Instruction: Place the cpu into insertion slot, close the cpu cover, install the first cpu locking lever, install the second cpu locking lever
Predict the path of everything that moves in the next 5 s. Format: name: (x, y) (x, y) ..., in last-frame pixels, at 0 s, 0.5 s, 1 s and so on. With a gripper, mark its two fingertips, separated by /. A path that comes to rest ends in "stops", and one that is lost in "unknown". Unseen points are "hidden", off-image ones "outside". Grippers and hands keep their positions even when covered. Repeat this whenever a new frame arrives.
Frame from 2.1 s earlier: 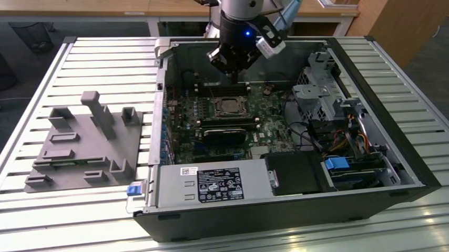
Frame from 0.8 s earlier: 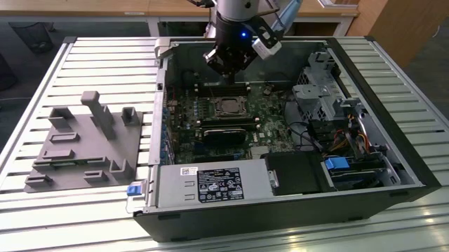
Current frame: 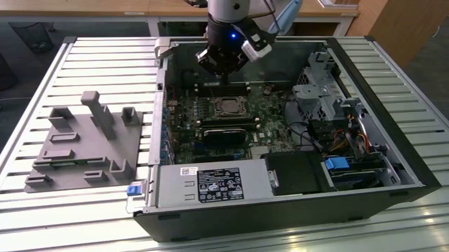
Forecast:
gripper: (224, 90)/(224, 90) (217, 91)/(217, 91) (215, 92)/(215, 92) (208, 94)/(208, 94) (205, 94)/(205, 94) (204, 93)/(204, 93) (204, 92)/(204, 92) (206, 91)/(206, 91) (210, 91)/(210, 91) (217, 91)/(217, 91) (222, 91)/(222, 91)

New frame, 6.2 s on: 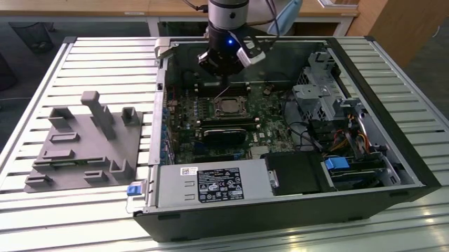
gripper: (224, 90)/(224, 90) (225, 91)/(225, 91) (226, 92)/(226, 92) (227, 91)/(227, 92) (229, 92)/(228, 92) (231, 93)/(231, 93) (232, 94)/(232, 94) (234, 96)/(233, 96) stops

